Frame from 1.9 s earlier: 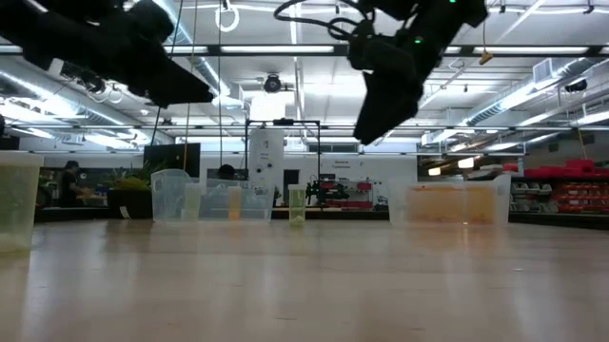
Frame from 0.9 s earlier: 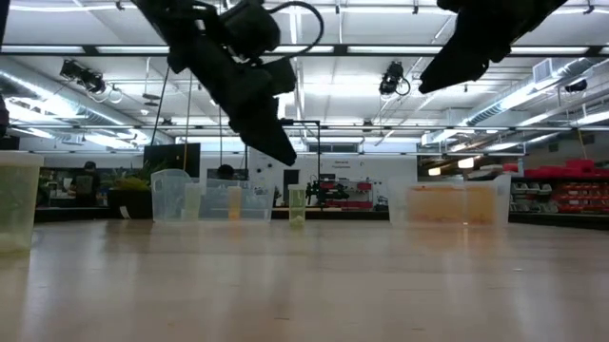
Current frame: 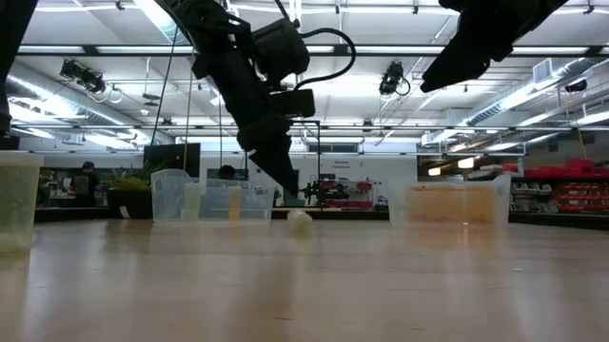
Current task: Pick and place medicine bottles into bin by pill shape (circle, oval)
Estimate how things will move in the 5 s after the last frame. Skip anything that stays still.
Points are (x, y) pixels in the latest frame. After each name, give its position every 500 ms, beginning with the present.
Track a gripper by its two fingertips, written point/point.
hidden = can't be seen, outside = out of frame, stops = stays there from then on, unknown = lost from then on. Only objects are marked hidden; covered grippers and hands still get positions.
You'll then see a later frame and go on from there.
yellow translucent pill bottle: (300, 221) (302, 221) (302, 221) (302, 221) (302, 222) (300, 221) (294, 216) (288, 212) (283, 199) (278, 170) (256, 155)
robot's left gripper: (296, 190)/(296, 194) (287, 211)/(274, 223) (290, 217)/(275, 224) (325, 184)/(312, 178) (325, 214)/(307, 207) (310, 223)/(289, 219) (306, 232)/(285, 232) (298, 232)/(288, 232) (274, 205)/(267, 204) (267, 173)/(263, 171) (244, 155)/(240, 155)
robot's right gripper: (424, 81)/(422, 91) (422, 79)/(420, 90) (419, 78)/(420, 89) (415, 76)/(419, 89) (412, 92)/(417, 102) (411, 93)/(415, 103) (410, 93)/(415, 103) (410, 93)/(415, 103) (419, 103)/(422, 110) (442, 93)/(440, 98) (477, 99)/(468, 107)

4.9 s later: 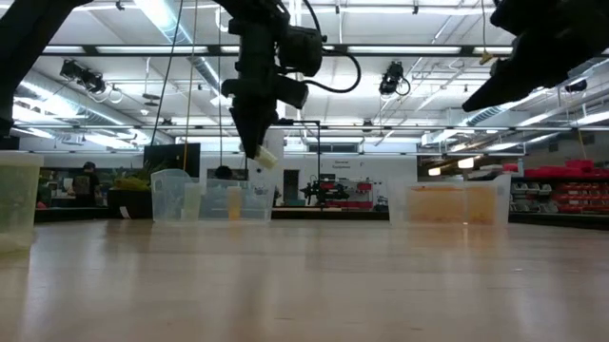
yellow translucent pill bottle: (264, 156) (237, 154) (234, 163) (228, 169) (224, 174) (219, 185) (208, 196) (201, 202) (204, 202) stops
yellow translucent pill bottle: (192, 201) (192, 201) (192, 201) (192, 201) (192, 201) (192, 201) (186, 201) (181, 201) (179, 201) (177, 201) (174, 201)
robot's left gripper: (254, 158)/(251, 157) (230, 152)/(226, 154) (227, 159)/(222, 162) (224, 163)/(217, 165) (223, 167)/(212, 169) (222, 178)/(211, 180) (209, 194)/(197, 194) (205, 199)/(193, 200) (211, 201)/(190, 201) (208, 195)/(188, 195) (209, 184)/(189, 184)
robot's right gripper: (468, 104)/(461, 110) (496, 94)/(481, 102) (530, 45)/(503, 60) (571, 23)/(531, 43) (576, 21)/(535, 44) stops

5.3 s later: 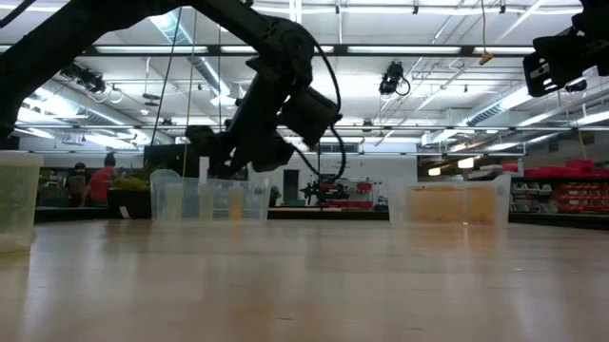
robot's left gripper: (229, 172)/(210, 174) (278, 135)/(269, 140) (299, 84)/(299, 81) (300, 13)/(300, 7) (270, 4)/outside (215, 34)/(212, 27) (146, 32)/(136, 13) (98, 79)/(75, 46) (39, 117)/outside (36, 159)/outside (54, 167)/outside
robot's right gripper: (576, 24)/(535, 47) (550, 10)/(518, 33) (508, 47)/(494, 58) (510, 55)/(499, 63) (502, 61)/(496, 66) (471, 99)/(469, 102) (466, 104)/(465, 108) stops

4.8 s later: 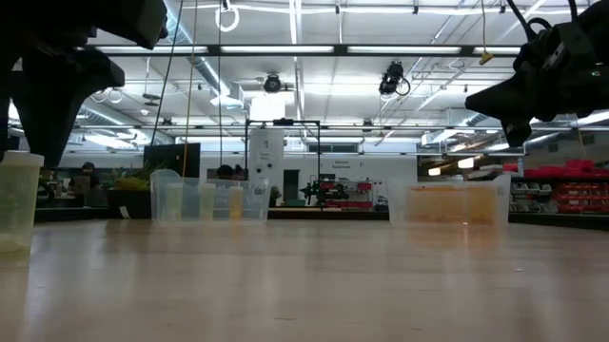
yellow translucent pill bottle: (13, 201) (13, 202) (10, 202) (8, 190) (92, 154) (172, 146) (208, 143) (226, 155) (233, 184) (235, 198) (235, 201)
robot's left gripper: (46, 165)/outside (43, 189)/outside (33, 207)/outside (11, 207)/outside (108, 150)/(95, 147) (181, 158)/(176, 157) (215, 140)/(215, 137) (223, 157)/(226, 156) (234, 186)/(238, 186) (235, 204)/(238, 204) (235, 204)/(239, 205)

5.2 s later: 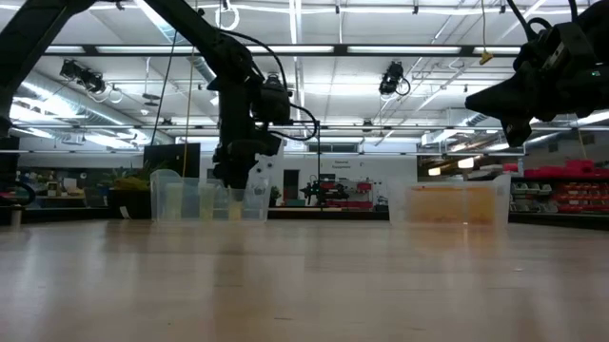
robot's left gripper: (234, 200)/(239, 201) (251, 156)/(255, 155) (288, 91)/(292, 87) (317, 39)/(322, 26) outside outside outside (114, 49)/(76, 26) (113, 49)/(76, 26) (109, 48)/(70, 23) (109, 47)/(71, 23)

